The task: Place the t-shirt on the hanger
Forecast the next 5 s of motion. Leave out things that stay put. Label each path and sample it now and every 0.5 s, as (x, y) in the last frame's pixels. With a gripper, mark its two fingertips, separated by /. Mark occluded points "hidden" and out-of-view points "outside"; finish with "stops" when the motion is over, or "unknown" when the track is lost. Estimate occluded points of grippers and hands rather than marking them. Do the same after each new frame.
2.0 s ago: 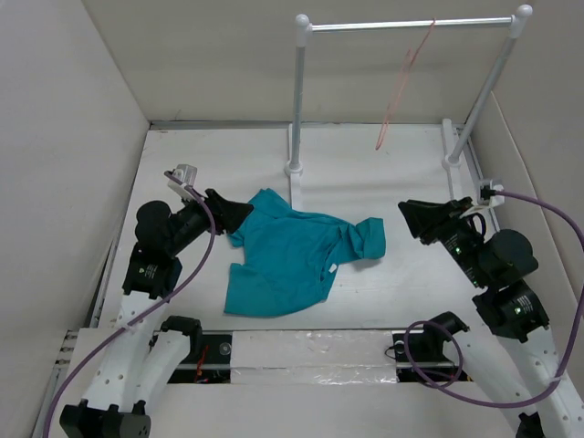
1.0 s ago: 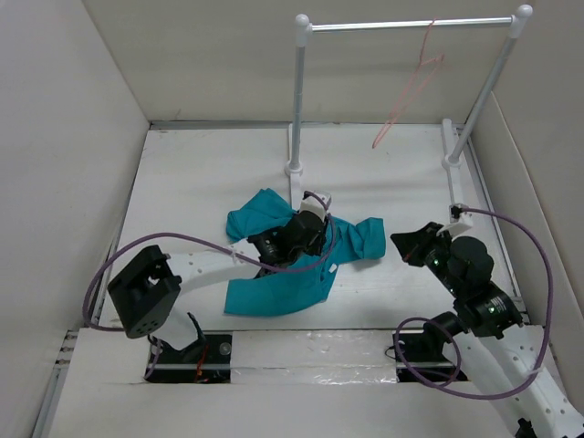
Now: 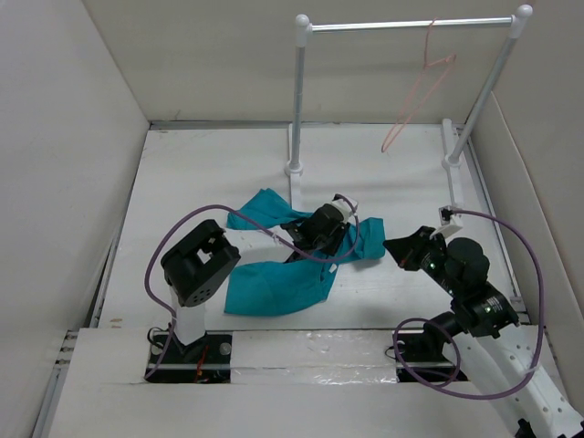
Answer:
robot's left gripper: (332, 239)/(337, 242) (332, 238)/(335, 240) (330, 239)/(330, 239) (330, 234)/(330, 234) (331, 223)/(331, 223) (325, 227)/(325, 227) (321, 230)/(321, 230) (319, 233)/(319, 233) (331, 229)/(331, 229) (337, 229)/(337, 229) (336, 233)/(336, 233)
robot's right gripper: (383, 240)/(383, 240) (382, 239)/(382, 239) (374, 239)/(375, 239) (355, 244)/(359, 244) (351, 237)/(362, 238) (362, 231)/(389, 239) (370, 242)/(370, 242) (347, 166)/(357, 170) (364, 158)/(364, 158) (413, 59)/(437, 66) (416, 77)/(418, 78)

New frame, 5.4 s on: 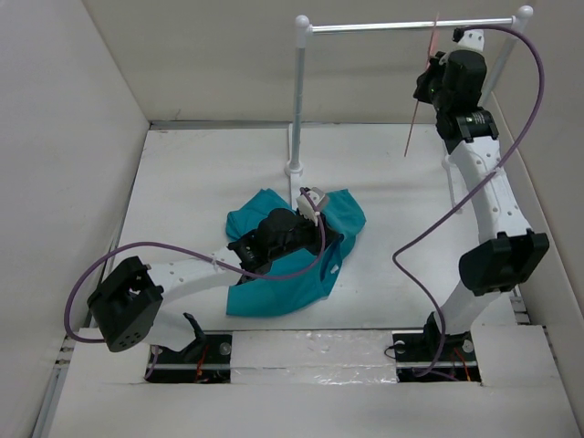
teal t-shirt: (289, 248) (290, 247) (294, 243) (300, 235) (300, 235) (301, 233) (314, 217) (316, 202) (310, 199) (307, 198) (305, 199)
pink wire hanger: (422, 85) (402, 132) (382, 199) (385, 255) (376, 257) (365, 245) (368, 226) (362, 202) (350, 198) (356, 205) (355, 205)
robot's left gripper: (338, 233)/(338, 233) (337, 230)/(337, 230) (327, 196)/(327, 196) (327, 171)/(327, 171) (335, 180)/(335, 180) (331, 182)/(331, 182) (333, 187)/(333, 187) (348, 189)/(348, 189) (338, 189)/(338, 189) (302, 159)/(311, 160) (316, 155)/(322, 157)
robot's right gripper: (423, 75)/(423, 76) (416, 106)/(416, 106) (383, 205)/(383, 205) (387, 258)/(387, 258) (377, 254)/(377, 254) (369, 241)/(370, 241) (370, 216)/(370, 215) (358, 190)/(358, 189) (347, 194)/(347, 194) (355, 202)/(356, 202) (356, 201)/(357, 201)

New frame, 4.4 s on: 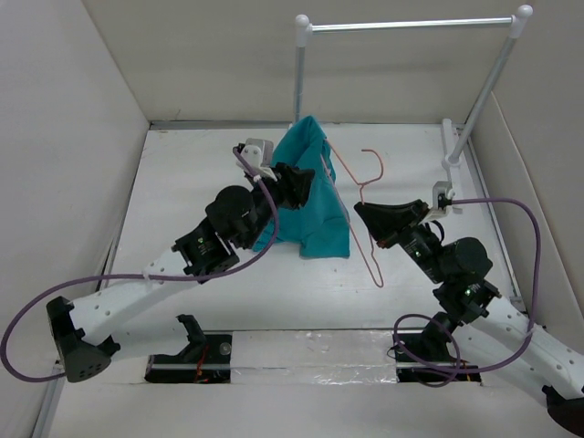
teal t-shirt: (308, 197) (306, 199) (304, 200) (304, 201) (305, 201) (308, 197) (317, 184) (336, 169) (335, 180) (333, 185) (330, 187)
pink wire hanger: (356, 204) (355, 205) (355, 205) (353, 205) (342, 194) (332, 176) (342, 162) (367, 148) (363, 156) (359, 160) (347, 162)
robot's left gripper: (300, 168)/(310, 170) (317, 158)/(326, 160) (317, 145)/(323, 146) (322, 148)/(322, 148) (335, 171)/(335, 171) (333, 186)/(333, 186) (332, 189)/(332, 189) (327, 183)/(334, 187) (341, 142)/(357, 147) (353, 136)/(370, 139) (362, 144)/(362, 144)
robot's right gripper: (357, 201)/(357, 201) (356, 201)/(356, 201) (356, 201)/(357, 201) (357, 201)/(357, 201) (343, 196)/(343, 196) (338, 176)/(338, 176) (348, 167)/(348, 167) (373, 163)/(373, 162) (365, 170)/(365, 170) (359, 174)/(359, 174) (344, 183)/(344, 183)

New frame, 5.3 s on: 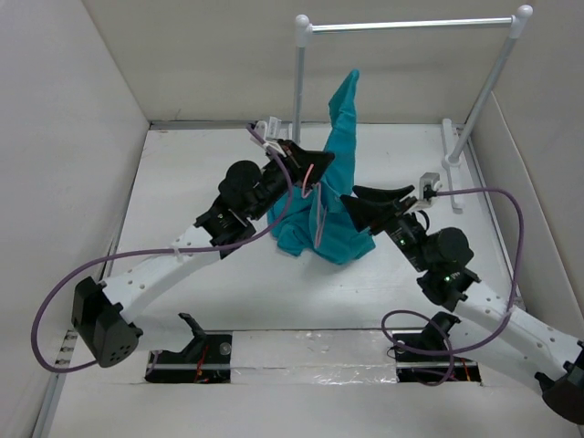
teal t-shirt: (327, 190) (309, 187) (309, 191) (308, 193) (308, 194) (307, 208) (305, 222) (304, 230) (304, 236) (305, 240) (307, 241)
pink wire hanger: (328, 167) (304, 162) (304, 165) (306, 166) (308, 163) (308, 178) (308, 193) (308, 203) (310, 210) (311, 215) (314, 218)
robot's left gripper: (331, 153)/(331, 153) (305, 151)/(305, 151) (304, 154)/(304, 154) (306, 155)/(306, 155) (308, 147)/(308, 147) (308, 131)/(309, 131) (310, 162)/(310, 162) (310, 173)/(310, 173) (313, 189)/(313, 189) (315, 191)/(315, 191) (319, 196)/(319, 196)
robot's right gripper: (342, 194)/(353, 186) (334, 223)/(348, 216) (319, 241)/(331, 231) (315, 249)/(326, 240) (310, 260)/(310, 260) (296, 287)/(296, 287) (306, 264)/(306, 264) (302, 279)/(313, 272) (317, 242)/(330, 238) (310, 244)/(310, 244) (332, 189)/(332, 189)

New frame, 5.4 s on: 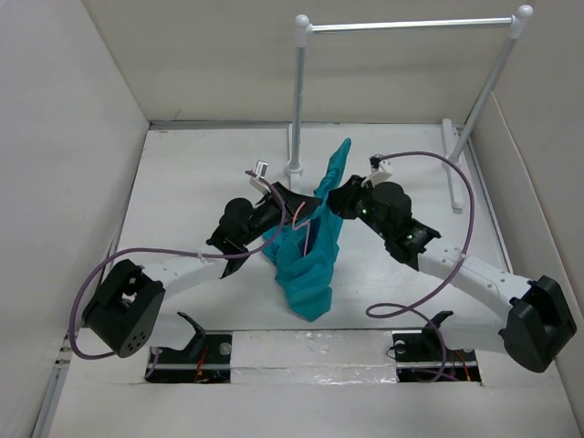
pink wire hanger: (317, 221) (315, 221) (313, 222) (313, 222) (313, 222) (317, 221) (322, 220) (327, 219) (331, 217) stops
robot's left gripper: (321, 200)/(321, 200) (317, 199)/(317, 199) (316, 200)/(316, 200) (316, 200)/(316, 200) (316, 200)/(316, 200) (316, 200)/(316, 200) (320, 197)/(321, 197) (322, 196)/(325, 195) (317, 204)/(320, 204) (319, 210)/(325, 214) (329, 215)/(335, 219)
robot's right gripper: (323, 192)/(328, 193) (324, 230)/(324, 230) (307, 247)/(325, 242) (317, 247)/(325, 244) (302, 253)/(311, 250) (301, 249)/(305, 247) (308, 249)/(308, 249) (317, 246)/(317, 246) stops

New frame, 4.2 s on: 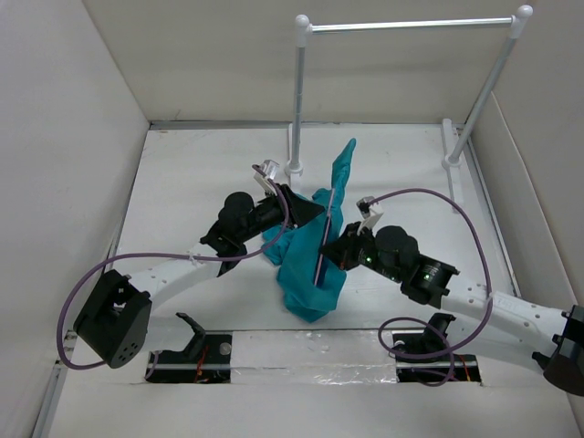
teal t-shirt: (313, 240) (313, 240) (314, 240) (314, 238) (314, 237) (315, 235) (315, 233) (324, 227) (332, 224) stops
pink wire hanger: (331, 217) (333, 216) (334, 215) (335, 215) (336, 215) (337, 210) (337, 205) (338, 203) (339, 205) (337, 208) (347, 194)
robot's left gripper: (319, 206)/(321, 206) (320, 211)/(326, 216) (333, 211)/(335, 212) (325, 193)/(325, 193) (331, 154)/(331, 154) (321, 165)/(330, 167) (335, 186)/(344, 190) (350, 194)/(350, 194) (349, 196)/(349, 196) (348, 196)/(348, 196) (328, 185)/(340, 188)
robot's right gripper: (320, 246)/(320, 246) (323, 243)/(323, 243) (322, 245)/(322, 245) (323, 246)/(323, 246) (324, 260)/(324, 260) (329, 239)/(329, 239) (328, 243)/(328, 243) (328, 246)/(328, 246) (328, 237)/(337, 232) (317, 222)/(323, 219) (321, 213)/(321, 213)

